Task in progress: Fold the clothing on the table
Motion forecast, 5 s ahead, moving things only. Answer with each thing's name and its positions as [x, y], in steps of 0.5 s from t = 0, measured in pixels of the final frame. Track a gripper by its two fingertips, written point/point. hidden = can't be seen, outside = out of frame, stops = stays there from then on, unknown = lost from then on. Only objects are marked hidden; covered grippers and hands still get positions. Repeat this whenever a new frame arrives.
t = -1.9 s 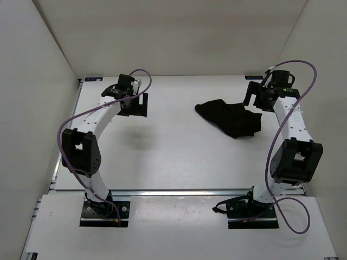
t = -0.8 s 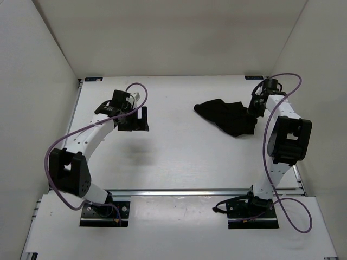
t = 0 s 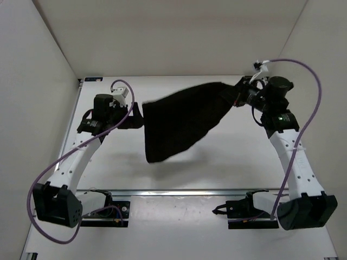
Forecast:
black skirt: [182, 119] [198, 163] [199, 136] [200, 124] [200, 124] [199, 124] [199, 125] [197, 127] [168, 133] [157, 139] [153, 142]
robot's left gripper: [129, 120]/[146, 119] [141, 138]/[155, 138] [155, 143]/[168, 143] [164, 129]/[179, 130] [180, 128]/[195, 135] [187, 129]/[201, 136] [190, 133]/[196, 135] [180, 131]/[180, 131] [145, 127]/[145, 127] [128, 149]/[128, 149] [126, 159]/[126, 159]
robot's right gripper: [218, 94]/[218, 94] [217, 138]/[217, 138] [199, 95]/[206, 96] [216, 116]/[229, 119] [223, 126]/[236, 130] [228, 131]/[240, 135] [229, 131]/[242, 135] [226, 133]/[238, 137] [215, 134]/[226, 137] [192, 130]/[203, 130] [176, 155]/[185, 154]

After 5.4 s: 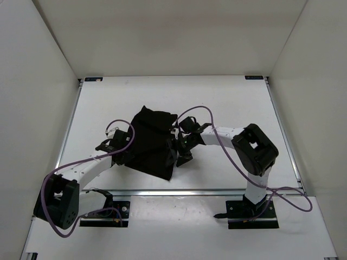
black skirt: [151, 143] [153, 137] [163, 134] [170, 133] [170, 133] [170, 133] [170, 133] [170, 133] [170, 133] [170, 133] [174, 131]
robot's left gripper: [128, 159]/[128, 159] [129, 150]/[129, 150] [148, 148]/[148, 148] [139, 159]/[152, 156] [130, 155]/[143, 151] [136, 149]/[147, 146] [134, 122]/[149, 118] [144, 106]/[157, 102] [150, 104]/[160, 100] [151, 107]/[159, 104] [154, 108]/[155, 108]
robot's right gripper: [167, 165]/[176, 165] [174, 155]/[174, 155] [206, 132]/[206, 132] [203, 145]/[214, 147] [193, 154]/[202, 154] [195, 153]/[202, 153] [200, 108]/[211, 109] [188, 102]/[198, 103] [182, 98]/[191, 98] [178, 103]/[185, 103] [181, 105]/[181, 105]

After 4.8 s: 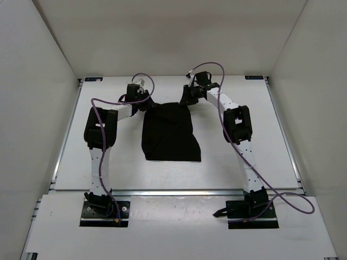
black skirt: [170, 133] [182, 127] [183, 129] [184, 114] [183, 110] [180, 148] [184, 103] [183, 100] [179, 144] [185, 109] [187, 97]
robot's left gripper: [153, 108]/[156, 107] [160, 106]/[161, 106] [155, 136]/[155, 136] [167, 74]/[167, 74] [157, 121]/[158, 121] [151, 144]/[152, 144] [163, 53]/[163, 53] [160, 137]/[160, 137] [152, 151]/[153, 151] [164, 84]/[164, 83] [163, 86]/[163, 86]
robot's right gripper: [180, 106]/[180, 106] [197, 96]/[197, 96] [202, 139]/[202, 139] [212, 69]/[212, 69] [212, 121]/[212, 121] [208, 140]/[208, 140] [223, 54]/[223, 54] [213, 139]/[213, 139] [206, 150]/[206, 150] [218, 74]/[218, 74] [221, 88]/[221, 88]

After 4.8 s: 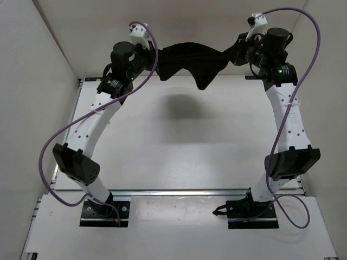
black skirt: [191, 61] [181, 143] [183, 133] [185, 121] [183, 126] [179, 145] [175, 158] [170, 156] stops
robot's left gripper: [162, 52]/[163, 52] [156, 147]/[157, 147] [163, 103]/[164, 103] [164, 70]/[164, 70] [153, 143]/[153, 143] [153, 143]/[154, 143] [138, 142]/[151, 141] [134, 127]/[151, 126] [129, 148]/[145, 146] [128, 148]/[142, 145] [123, 148]/[138, 144]
robot's right gripper: [227, 53]/[227, 53] [214, 144]/[214, 144] [215, 95]/[215, 95] [230, 73]/[230, 73] [212, 144]/[212, 144] [208, 141]/[208, 141] [215, 147]/[222, 149] [205, 140]/[218, 141] [176, 138]/[187, 132] [154, 140]/[162, 132] [153, 146]/[153, 145]

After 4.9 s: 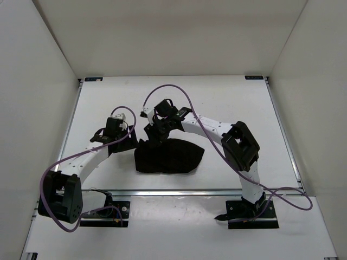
black skirt: [169, 156] [169, 156] [176, 155] [180, 155] [180, 155] stops
robot's left gripper: [124, 148]/[139, 144] [125, 147]/[138, 141] [140, 143]/[151, 139] [157, 126]/[169, 124] [162, 133]/[170, 133] [168, 139]/[174, 139] [164, 128]/[176, 128] [160, 137]/[173, 138] [166, 142]/[167, 142] [164, 144]/[165, 144] [162, 145]/[163, 145]
robot's right gripper: [151, 147]/[154, 143] [160, 146]/[160, 146] [187, 142]/[187, 142] [185, 132]/[185, 132] [178, 142]/[178, 142] [179, 142]/[179, 142] [180, 151]/[180, 151] [182, 155]/[182, 155] [189, 155]/[192, 154] [190, 150]/[200, 150] [188, 155]/[197, 155]

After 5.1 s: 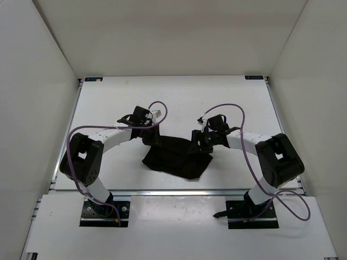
black skirt: [177, 157] [178, 137] [184, 107] [184, 132] [181, 144] [181, 144] [180, 142] [183, 132] [188, 94] [180, 139] [178, 145]
robot's left gripper: [161, 146]/[162, 146] [157, 140]/[158, 140] [159, 68]/[160, 68] [160, 150]/[161, 150] [158, 149]/[159, 149] [157, 150]/[158, 150] [156, 146]/[157, 146] [159, 131]/[160, 131] [165, 72]/[166, 73] [159, 159]/[160, 159] [155, 159]/[162, 160]
robot's right gripper: [187, 154]/[194, 154] [192, 134]/[192, 134] [212, 76]/[212, 76] [206, 142]/[207, 142] [192, 141]/[201, 140] [191, 139]/[197, 138] [195, 137]/[195, 137] [199, 128]/[199, 128] [216, 73]/[216, 73] [202, 153]/[207, 155] [198, 155]/[206, 157]

